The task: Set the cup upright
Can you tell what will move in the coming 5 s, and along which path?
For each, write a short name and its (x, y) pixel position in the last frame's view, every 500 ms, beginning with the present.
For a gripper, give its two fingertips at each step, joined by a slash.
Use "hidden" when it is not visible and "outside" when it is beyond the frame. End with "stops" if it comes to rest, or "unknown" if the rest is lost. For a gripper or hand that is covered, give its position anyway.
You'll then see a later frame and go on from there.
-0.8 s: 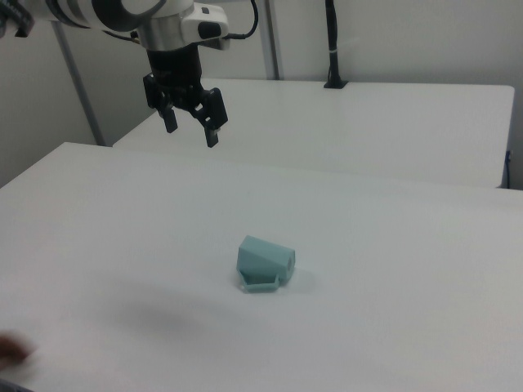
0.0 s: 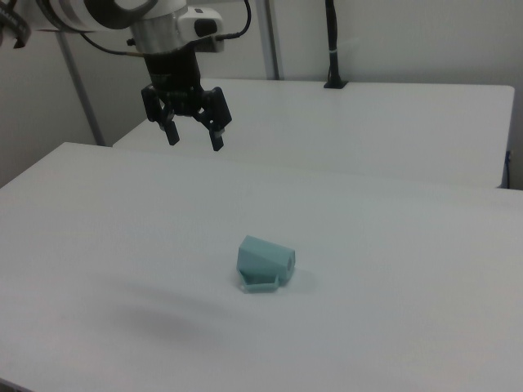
teal mug: (266, 263) (266, 263) (266, 263) (266, 263) (266, 263) (266, 263) (266, 263) (266, 263) (267, 264) (252, 255) (228, 242)
gripper: (217, 147)/(176, 142) (215, 158)/(182, 161) (203, 172)/(176, 187) (218, 207)/(196, 226) (228, 220)/(214, 239) (239, 227)/(225, 248) (250, 229)/(236, 250) (259, 243)/(251, 254) (263, 245)/(261, 248) (262, 245)/(260, 248) (229, 228)/(228, 229)

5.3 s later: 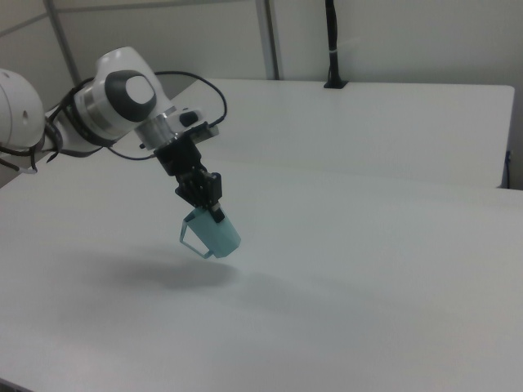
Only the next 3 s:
teal mug: (212, 233) (195, 216) (197, 232) (198, 244) stops
gripper: (219, 220)/(218, 220) (210, 216)/(209, 215) (210, 235)/(209, 234) (212, 243)/(210, 242) (213, 247)/(209, 245) (223, 245)/(199, 230) (216, 171)/(186, 155)

